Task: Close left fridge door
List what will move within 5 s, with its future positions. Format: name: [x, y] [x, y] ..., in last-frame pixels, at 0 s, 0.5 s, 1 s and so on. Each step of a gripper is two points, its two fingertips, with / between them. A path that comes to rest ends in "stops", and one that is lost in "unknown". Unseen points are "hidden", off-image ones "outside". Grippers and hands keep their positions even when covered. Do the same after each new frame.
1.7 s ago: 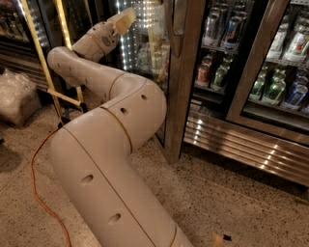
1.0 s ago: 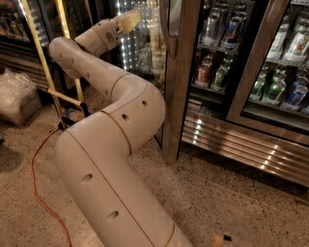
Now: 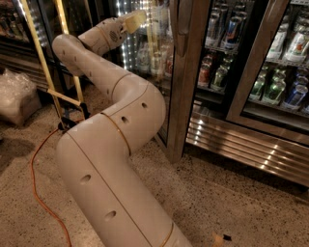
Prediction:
steel-framed glass fridge door: [158, 65] [165, 64] [167, 63] [168, 63] [168, 63] [170, 62] [172, 58] [166, 56] [160, 58] stops
robot gripper: [146, 16]/[143, 12] [155, 19]/[152, 14] [158, 19]/[156, 14] [159, 18]/[156, 14] [160, 15]/[158, 11] [166, 12]/[163, 7] [175, 8]/[172, 4] [182, 7]/[179, 3] [183, 7]/[181, 2] [183, 6]/[181, 2] [183, 10]/[181, 5]

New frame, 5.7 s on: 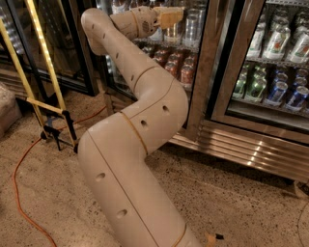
steel-framed glass fridge door: [156, 58] [154, 55] [150, 57] [152, 56] [153, 56] [154, 55] [155, 55] [156, 54] [156, 54] [157, 54] [158, 56]
robot gripper: [182, 14]/[181, 9] [185, 15]/[183, 10] [184, 17]/[182, 12] [187, 11]/[185, 7] [193, 12]/[191, 7] [201, 15]/[199, 10] [208, 18]/[206, 13] [208, 18]/[207, 13] [209, 18]/[207, 13] [211, 19]/[210, 14] [215, 21]/[213, 16]

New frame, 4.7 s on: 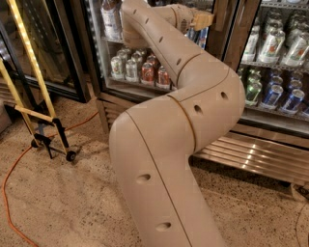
robot gripper: [213, 20]/[211, 15] [215, 21]/[214, 16] [217, 22]/[215, 17] [215, 22]/[213, 17] [214, 21]/[212, 16] [206, 28]/[204, 23] [197, 32]/[196, 27] [199, 32]/[197, 28] [200, 33]/[199, 28] [211, 39]/[213, 35] [205, 48]/[210, 45]

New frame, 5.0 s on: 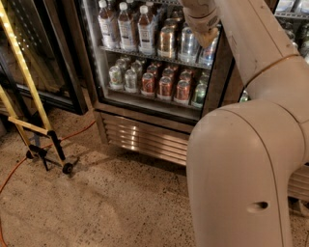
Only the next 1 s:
robot gripper: [205, 48]/[210, 45] [197, 54]/[202, 51] [195, 49]/[199, 47]

